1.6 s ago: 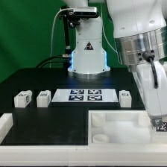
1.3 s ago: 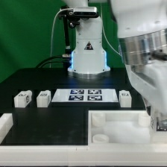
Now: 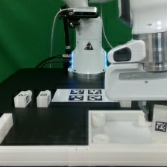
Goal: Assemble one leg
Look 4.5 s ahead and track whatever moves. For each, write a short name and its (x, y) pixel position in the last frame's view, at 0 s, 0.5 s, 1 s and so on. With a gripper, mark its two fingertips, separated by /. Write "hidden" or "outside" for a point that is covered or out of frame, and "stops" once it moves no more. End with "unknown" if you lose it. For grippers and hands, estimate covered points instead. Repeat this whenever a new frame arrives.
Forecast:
gripper: (152, 121)/outside (157, 119)/outside (163, 119)/(166, 125) (158, 117)/outside (150, 119)/outside (143, 122)/outside (153, 122)/outside (158, 121)/(166, 127) (163, 121)/(164, 128) (161, 120)/(159, 129)

